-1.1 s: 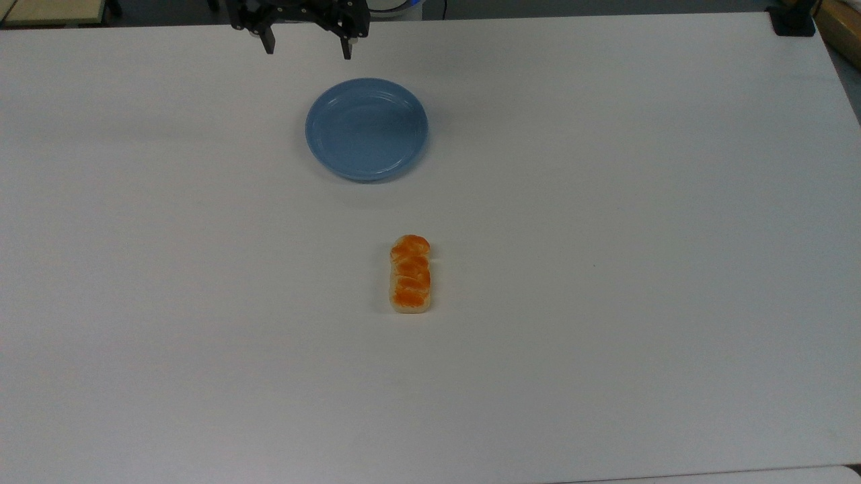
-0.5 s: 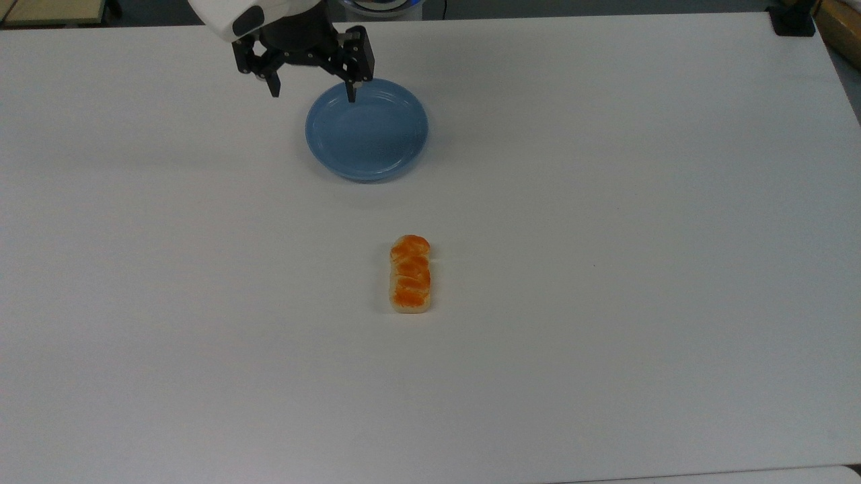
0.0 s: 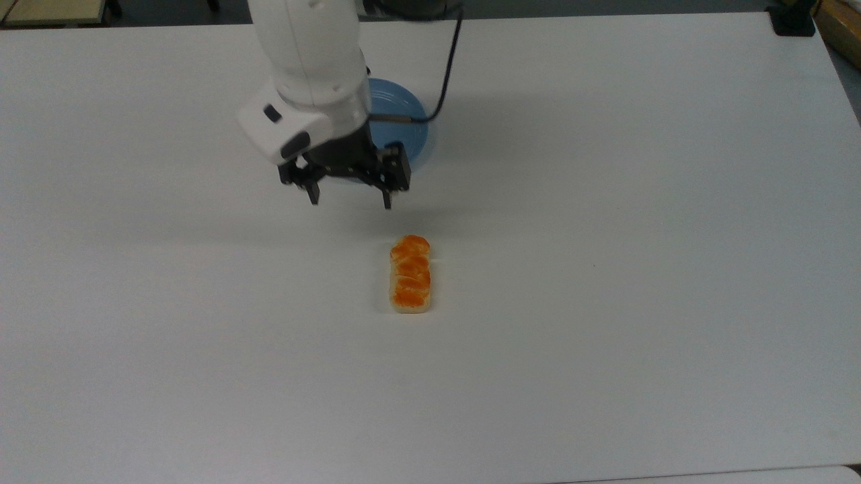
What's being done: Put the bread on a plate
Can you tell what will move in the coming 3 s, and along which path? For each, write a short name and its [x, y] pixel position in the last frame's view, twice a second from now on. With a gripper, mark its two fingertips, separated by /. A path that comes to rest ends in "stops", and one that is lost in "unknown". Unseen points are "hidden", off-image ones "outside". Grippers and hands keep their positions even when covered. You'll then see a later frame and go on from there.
golden bread roll: [410, 274] [410, 274] [405, 269] [387, 214] [367, 125] [376, 125] [380, 132]
gripper: [320, 199]/[387, 202] [376, 267]/[437, 269] [397, 275]/[423, 276] [379, 210]/[393, 211] [363, 118]/[376, 118] [369, 124]/[384, 124] [346, 127]/[400, 126]

